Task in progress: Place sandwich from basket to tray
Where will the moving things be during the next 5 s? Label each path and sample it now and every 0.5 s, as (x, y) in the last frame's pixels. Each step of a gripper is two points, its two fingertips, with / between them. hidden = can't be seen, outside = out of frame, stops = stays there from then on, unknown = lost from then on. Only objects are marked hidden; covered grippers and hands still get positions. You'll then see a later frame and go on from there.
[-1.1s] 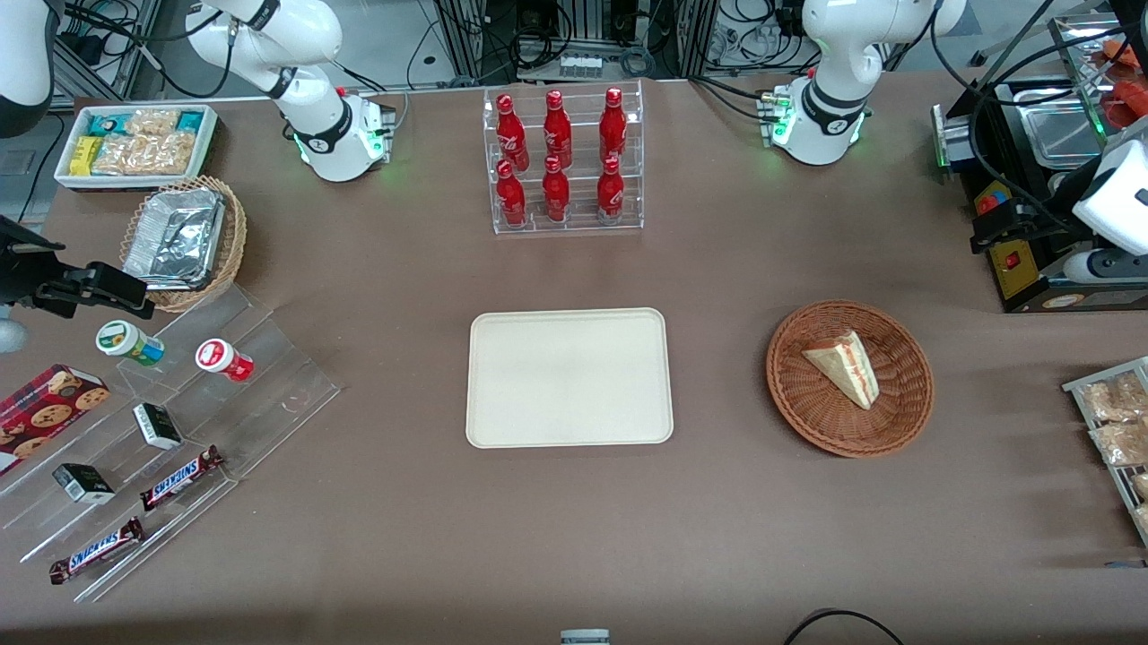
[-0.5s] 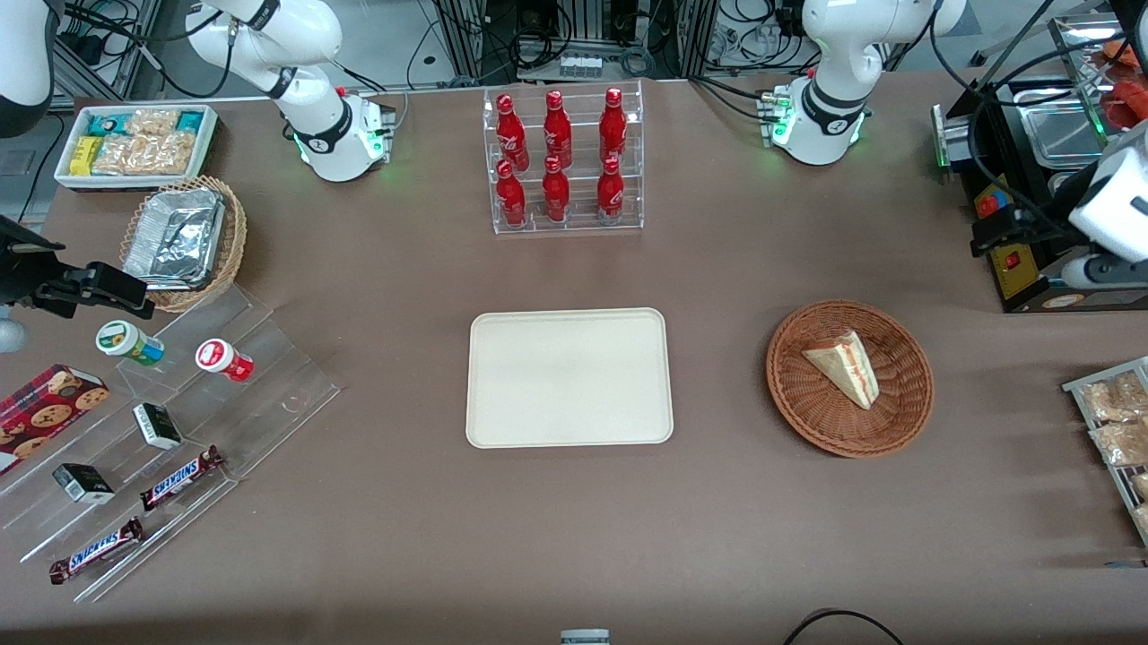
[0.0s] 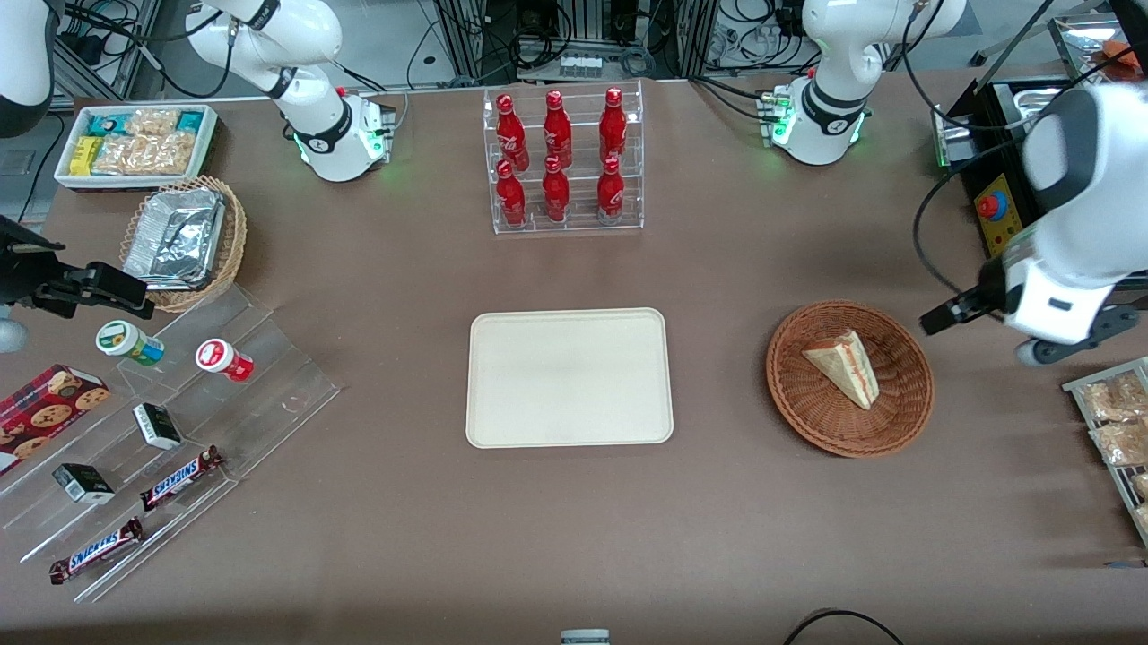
triangular sandwich: (845, 367) (845, 367) (845, 367) (845, 367) (845, 367) (846, 365) (819, 359) (716, 368) (665, 369) (622, 368) (578, 367)
gripper: (925, 330)/(978, 305) (868, 362)/(906, 331) (835, 365)/(871, 335) (829, 369)/(864, 339) (826, 369)/(855, 344) (841, 357)/(850, 351) (823, 330)/(831, 326) (705, 337)/(713, 335) (584, 356)/(593, 355) (563, 351)/(571, 351) (565, 351)/(577, 351)

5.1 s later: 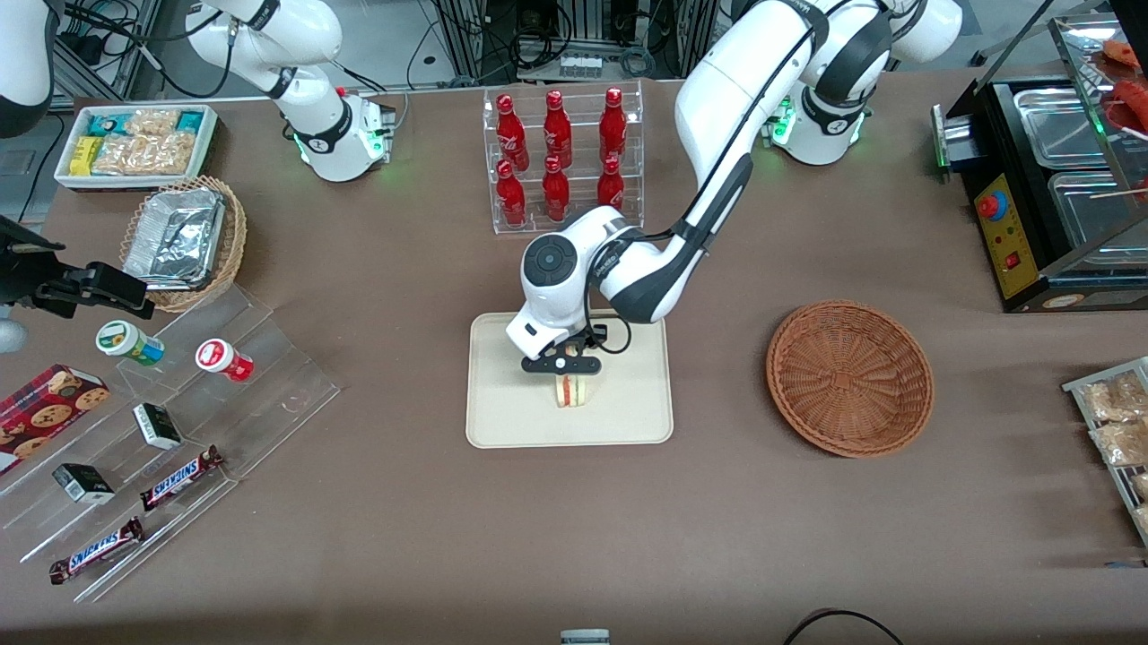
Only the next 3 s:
gripper: (562, 351)/(580, 351) (552, 345)/(601, 343) (621, 322)/(680, 309) (782, 284)/(848, 266) (913, 250)/(983, 239) (966, 228)/(1039, 221) (981, 224)/(1053, 216)

